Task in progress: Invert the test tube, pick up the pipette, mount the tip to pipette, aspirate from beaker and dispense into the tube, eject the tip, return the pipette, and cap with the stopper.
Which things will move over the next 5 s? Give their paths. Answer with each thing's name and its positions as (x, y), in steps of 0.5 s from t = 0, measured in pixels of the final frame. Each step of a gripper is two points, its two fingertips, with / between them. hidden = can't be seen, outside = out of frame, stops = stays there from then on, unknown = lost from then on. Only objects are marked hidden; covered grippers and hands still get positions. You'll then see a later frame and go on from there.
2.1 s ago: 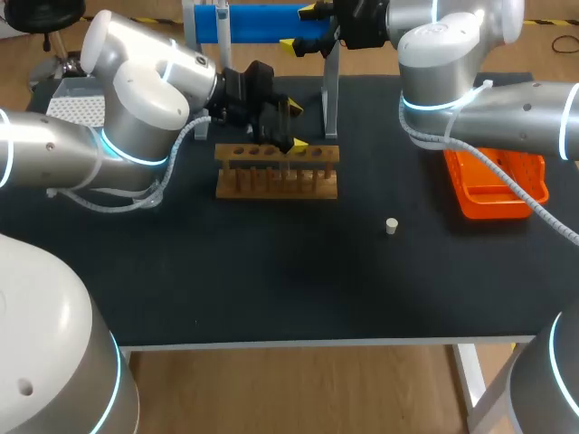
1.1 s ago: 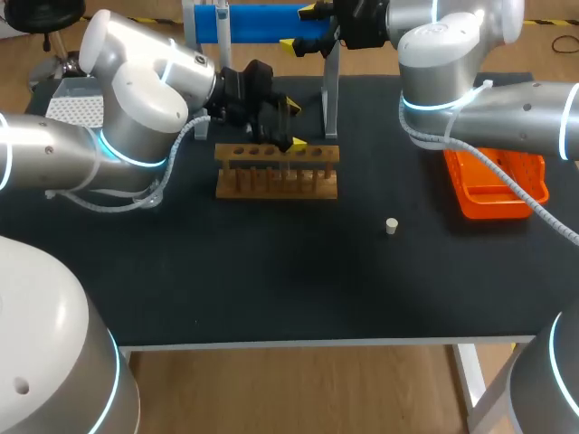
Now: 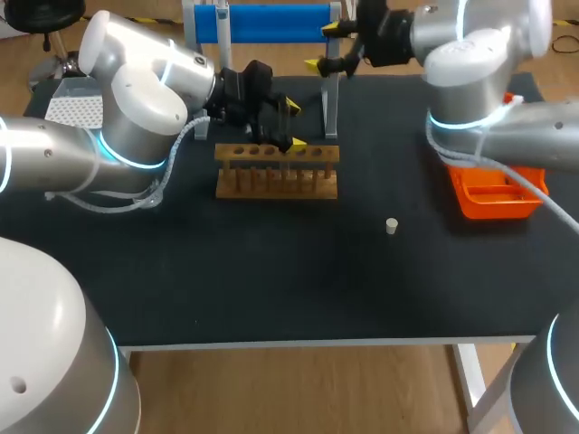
robot's right gripper: (304, 64)/(319, 36) (359, 110)/(372, 81) (409, 164)/(420, 133) (434, 206)/(444, 173) (419, 226)/(432, 195) (404, 236)/(418, 204) (395, 239)/(409, 208) (389, 240)/(405, 210) (383, 241)/(400, 211) (379, 241)/(394, 213) (378, 237)/(390, 216)

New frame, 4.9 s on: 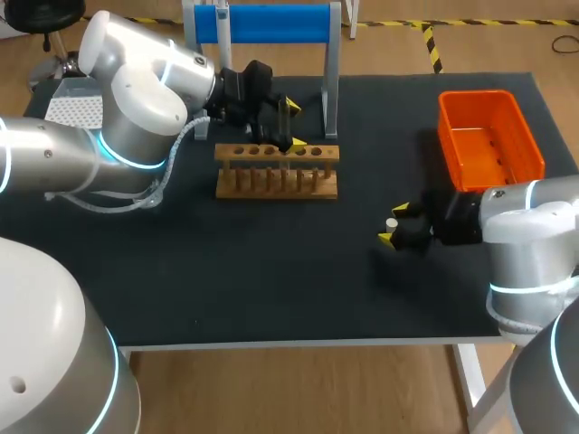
small white stopper: (392, 226) (392, 226) (392, 226) (392, 226) (392, 226) (392, 226) (391, 226) (390, 225) (389, 212) (385, 180) (382, 157)
robot's right gripper: (378, 237)/(390, 216) (379, 234)/(389, 216) (381, 232)/(389, 217) (381, 232)/(389, 218) (381, 232)/(389, 219) (381, 230)/(388, 219) (382, 230)/(388, 220) (383, 228)/(387, 222) (382, 222)/(385, 217) (382, 195)/(385, 189) (370, 149)/(372, 143)

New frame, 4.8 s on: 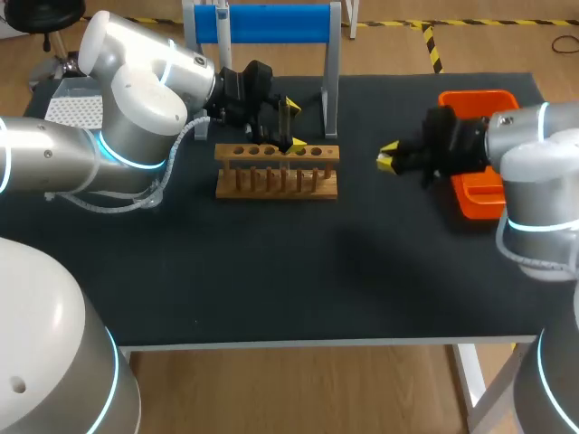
small white stopper: (384, 161) (379, 152) (375, 144) (356, 121) (327, 105) (308, 98) (296, 93) (289, 89) (288, 90) (287, 92) (286, 94)
robot's right gripper: (376, 164)/(379, 158) (370, 148)/(372, 141) (370, 147)/(372, 140) (350, 124)/(351, 117) (320, 109)/(320, 102) (298, 99)/(298, 92) (288, 94)/(287, 87) (283, 95)/(282, 89) (283, 96)/(283, 90) (282, 97)/(281, 91) (279, 100)/(279, 94)

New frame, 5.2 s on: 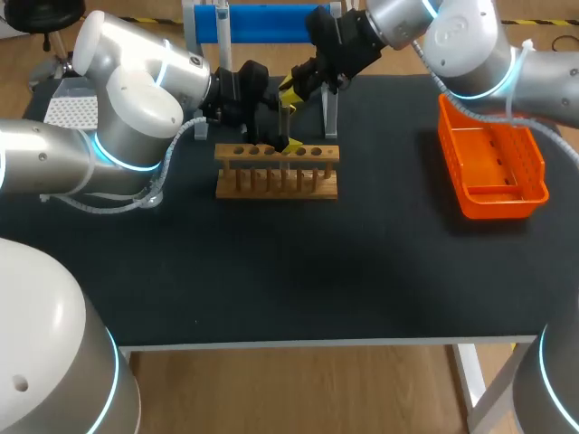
robot's right gripper: (279, 101)/(278, 95) (279, 101)/(278, 95) (278, 98)/(277, 92) (278, 101)/(277, 95) (278, 101)/(277, 95) (278, 99)/(277, 93) (277, 105)/(277, 99) (280, 113)/(279, 106) (293, 121)/(292, 92) (304, 114)/(301, 80) (304, 100)/(301, 78)

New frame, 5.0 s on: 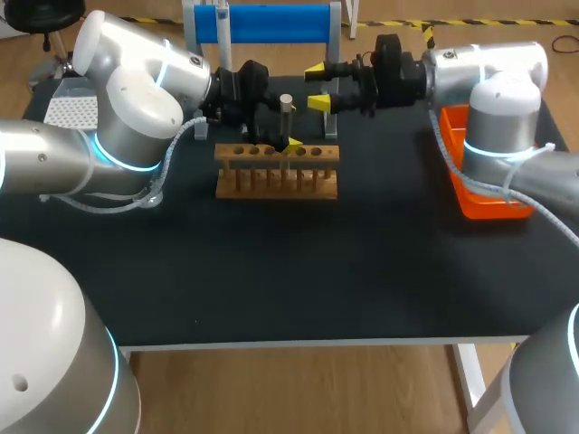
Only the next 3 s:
robot's right gripper: (304, 100)/(301, 78) (287, 88)/(287, 87) (279, 92)/(279, 91) (277, 99)/(277, 99) (276, 99)/(276, 99) (284, 83)/(284, 82) (316, 98)/(313, 74)

